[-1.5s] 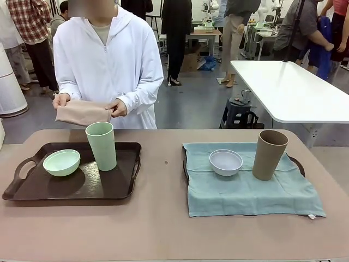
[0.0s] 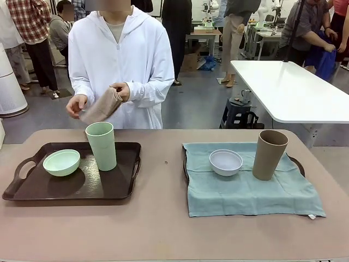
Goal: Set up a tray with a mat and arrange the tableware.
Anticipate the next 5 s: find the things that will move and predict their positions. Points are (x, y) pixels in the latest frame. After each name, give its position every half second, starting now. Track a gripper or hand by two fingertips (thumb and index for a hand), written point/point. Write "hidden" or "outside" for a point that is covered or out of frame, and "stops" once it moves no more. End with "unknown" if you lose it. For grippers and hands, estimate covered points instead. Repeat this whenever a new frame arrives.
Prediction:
beige cloth mat: (102, 106) (107, 109) (109, 111) (110, 112) (109, 112) (109, 112) (107, 103) (102, 101) (94, 99) (98, 99) (101, 101)
hand on the left: (81, 108)/(76, 117) (101, 90)/(97, 98) (109, 84)/(104, 91) (102, 85)/(96, 92) (90, 86)/(84, 92) (78, 86)/(72, 92) (56, 84)/(52, 88) (56, 77)/(53, 82) (70, 58)/(68, 66) (83, 59)/(79, 66) (91, 65)/(86, 70)
hand on the right: (110, 86)/(117, 93) (110, 87)/(116, 94) (110, 88)/(113, 94) (117, 90)/(120, 95) (128, 93)/(132, 98) (140, 96)/(145, 101) (155, 96)/(155, 102) (147, 101)/(148, 106) (130, 108)/(129, 115) (113, 83)/(111, 90) (106, 73)/(104, 80)
robot's left gripper: outside outside outside outside outside outside (14, 116)/outside (30, 125)/(2, 130) (28, 128)/outside (27, 128)/outside (30, 129)/(2, 133)
robot's right gripper: outside outside (292, 101)/(293, 101) (256, 115)/(253, 121) (256, 114)/(254, 119) (237, 115)/(235, 123) (164, 118)/(160, 132) (139, 117)/(136, 133) (123, 127)/(117, 141) (127, 127)/(121, 140) (128, 129)/(123, 142)

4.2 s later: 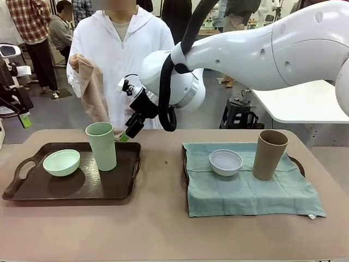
beige cloth mat: (97, 99) (99, 99) (102, 103) (106, 106) (109, 109) (110, 110) (111, 112) (111, 113) (109, 114) (108, 109) (104, 97)
hand on the left: (77, 57)/(75, 63) (87, 61)/(82, 67) (93, 67)/(88, 73) (99, 72)/(95, 78) (103, 78)/(100, 83) (103, 81)/(100, 86) (102, 84)/(100, 89) (102, 87)/(100, 92) (105, 89)/(101, 94) (105, 82)/(99, 87) (101, 64)/(93, 69)
hand on the right: (128, 98)/(127, 105) (103, 73)/(101, 80) (107, 73)/(107, 80) (112, 74)/(113, 79) (115, 75)/(117, 80) (114, 78)/(116, 82) (113, 80)/(115, 85) (112, 83)/(114, 88) (109, 88)/(113, 95) (107, 84)/(110, 90) (102, 67)/(106, 72)
robot's left gripper: (27, 128)/outside (27, 128)/outside (32, 131)/(4, 135) (38, 135)/(12, 139) (44, 139)/(20, 143) (48, 140)/(23, 144) (48, 142)/(23, 145) (52, 146)/(28, 150) (57, 154)/(34, 157) (57, 160)/(34, 163) (55, 164)/(44, 166)
robot's right gripper: (126, 127)/(121, 141) (125, 128)/(120, 141) (133, 130)/(128, 142) (127, 139)/(123, 150) (121, 143)/(117, 155) (118, 141)/(114, 153) (113, 144)/(109, 156) (108, 145)/(103, 157) (107, 147)/(102, 158) (104, 145)/(98, 156) (100, 147)/(96, 155)

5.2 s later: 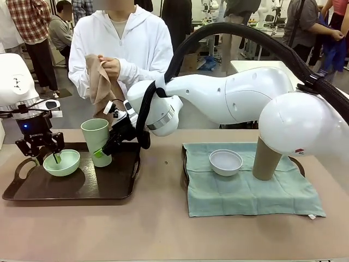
light green bowl: (62, 163) (65, 163) (63, 161) (24, 129) (13, 118) stops
tall light green cup: (97, 142) (97, 142) (100, 138) (111, 105) (111, 91) (110, 88) stops
beige cloth mat: (103, 92) (100, 89) (98, 89) (96, 91) (99, 92) (101, 98) (86, 127) (71, 151) (73, 181) (76, 183) (78, 176)
hand on the left: (99, 56)/(92, 62) (98, 52)/(90, 56) (92, 56)/(82, 58) (50, 54)/(45, 58) (44, 51)/(37, 54) (42, 59)/(35, 63) (24, 117)/(23, 122) (3, 155)/(4, 161) (0, 168)/(0, 179) (33, 142)/(30, 152) (49, 134)/(44, 136)
hand on the right: (100, 58)/(102, 64) (100, 54)/(101, 60) (104, 56)/(109, 62) (128, 65)/(130, 71) (141, 64)/(143, 70) (146, 71)/(148, 77) (139, 117)/(139, 124) (132, 148)/(131, 157) (131, 180)/(134, 193) (140, 145)/(143, 152) (141, 136)/(146, 138)
robot's left gripper: (52, 164)/(49, 165) (53, 166)/(49, 166) (49, 164)/(47, 164) (2, 134)/(0, 134) outside stops
robot's right gripper: (99, 147)/(95, 155) (99, 147)/(95, 155) (103, 142)/(98, 152) (117, 113)/(112, 123) (116, 95)/(108, 106) stops

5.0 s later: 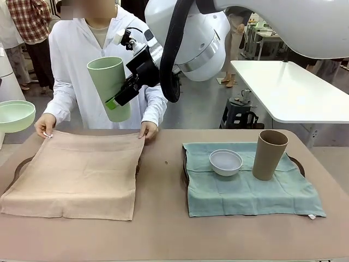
light green bowl: (11, 116) (11, 116) (11, 116) (28, 133) (42, 149) (40, 145) (56, 153) (64, 160) (66, 163) stops
tall light green cup: (110, 88) (110, 88) (110, 88) (106, 105) (104, 128) (103, 130) (104, 141) (103, 143) (104, 151) (105, 150) (108, 150)
hand on the left: (49, 134)/(44, 136) (55, 119)/(52, 122) (100, 141)/(100, 147) (93, 141)/(94, 147) (92, 138)/(94, 145) outside outside outside outside outside outside
hand on the right: (141, 136)/(146, 138) (154, 119)/(156, 123) (174, 138)/(176, 145) (167, 140)/(168, 147) (166, 140)/(167, 146) (173, 139)/(174, 146) outside outside outside outside outside
robot's left gripper: outside outside outside (10, 135)/(9, 135) (25, 150)/(24, 150) (24, 147)/(22, 147) (40, 155)/(39, 155) (49, 162)/(48, 162) (52, 165)/(51, 165) (55, 164)/(48, 165) (59, 162)/(38, 165)
robot's right gripper: (116, 96)/(109, 106) (116, 96)/(109, 106) (116, 96)/(108, 107) (110, 113)/(102, 123) (108, 134)/(101, 143) (107, 136)/(100, 144) (108, 146)/(102, 157) (106, 147)/(101, 159) (108, 153)/(103, 165) (110, 153)/(104, 167) (121, 151)/(113, 165)

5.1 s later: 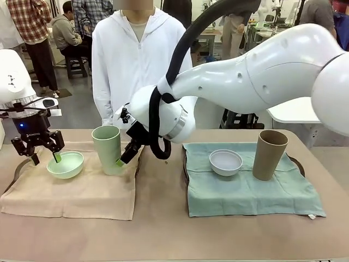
robot's left gripper: (59, 161)/(36, 164) (53, 153)/(27, 155) (54, 138)/(28, 135) (53, 129)/(26, 126) (53, 131)/(27, 127) (53, 131)/(27, 127) (55, 129)/(29, 128) (25, 105)/outside (17, 107)/outside outside outside
robot's right gripper: (126, 151)/(117, 164) (143, 155)/(128, 162) (177, 137)/(153, 137) (196, 132)/(166, 135) (197, 133)/(168, 136) (197, 133)/(168, 136) (211, 128)/(182, 130) (291, 133)/(263, 121) (307, 137)/(279, 123) outside/(327, 113) outside

